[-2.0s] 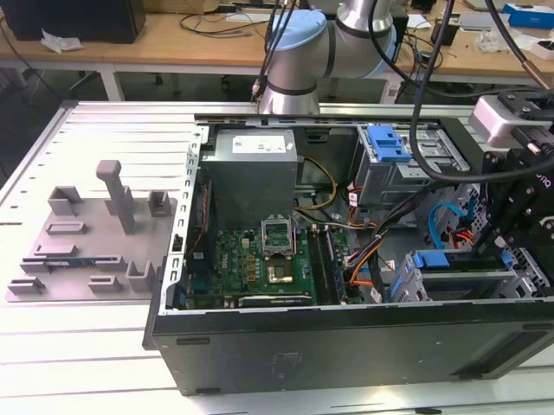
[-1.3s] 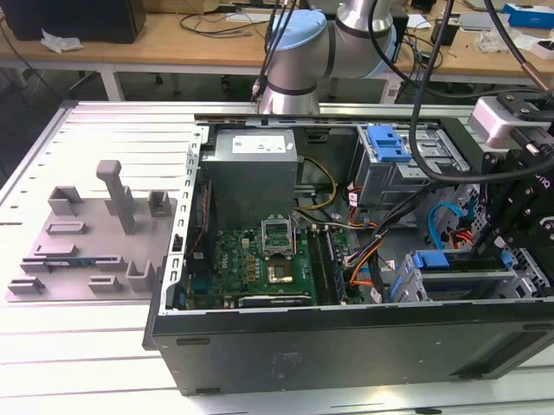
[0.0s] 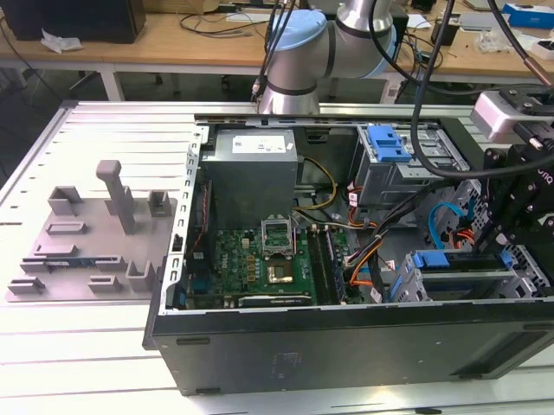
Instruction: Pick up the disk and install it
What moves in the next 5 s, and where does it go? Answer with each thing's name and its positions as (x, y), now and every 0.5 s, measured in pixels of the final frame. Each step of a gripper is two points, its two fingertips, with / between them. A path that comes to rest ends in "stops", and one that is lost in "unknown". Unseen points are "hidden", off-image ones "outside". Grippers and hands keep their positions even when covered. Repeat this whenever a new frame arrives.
gripper: (489, 236)/(492, 241) (489, 237)/(492, 241) (488, 238)/(491, 243) (487, 239)/(490, 244) (486, 241)/(489, 245) (485, 241)/(488, 246) (489, 232)/(496, 241) (499, 218)/(506, 228) (504, 210)/(511, 219) stops

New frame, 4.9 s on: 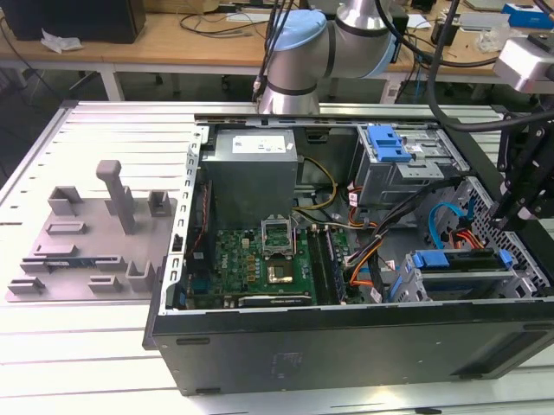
gripper: (504, 210)/(511, 219) (502, 206)/(509, 215) (492, 192)/(499, 200) (485, 189)/(496, 201) (484, 195)/(495, 208) (480, 196)/(491, 209) (477, 200)/(488, 213) (475, 201)/(485, 214) (474, 204)/(484, 217) (471, 203)/(481, 217) (470, 203)/(479, 217)

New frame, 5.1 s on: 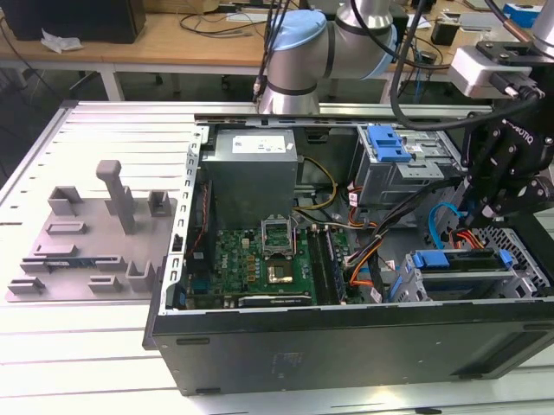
gripper: (470, 204)/(479, 218) (470, 205)/(479, 219) (469, 206)/(478, 220) (470, 208)/(479, 222) (474, 215)/(476, 219) (474, 215)/(476, 219) (478, 221)/(481, 225) (479, 221)/(482, 225) (478, 221)/(481, 225) (478, 221)/(481, 224) (479, 226)/(482, 229)

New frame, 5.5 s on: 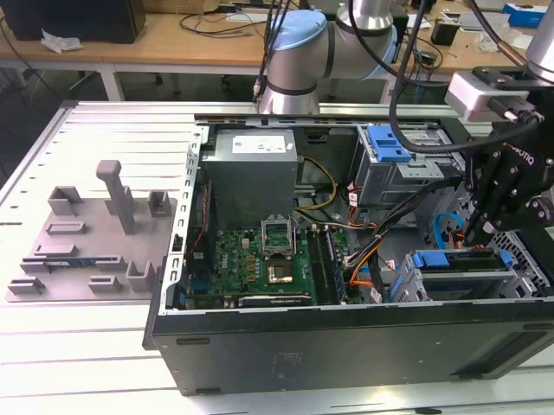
gripper: (478, 229)/(481, 233) (476, 235)/(479, 239) (476, 235)/(479, 239) (476, 236)/(479, 240) (475, 237)/(478, 241) (475, 237)/(478, 241) (475, 238)/(477, 242) (474, 239)/(477, 243) stops

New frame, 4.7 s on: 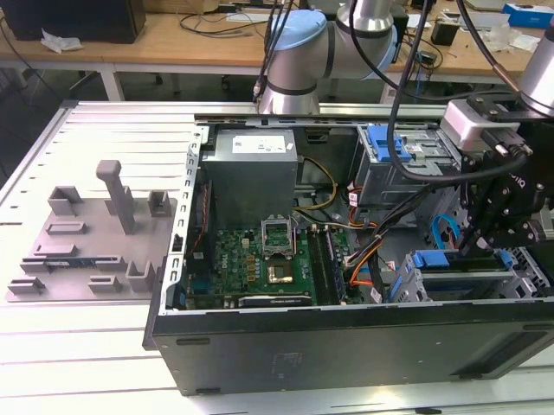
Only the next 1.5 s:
gripper: (472, 242)/(475, 246) (471, 240)/(476, 248) (476, 229)/(483, 238) (481, 218)/(488, 227)

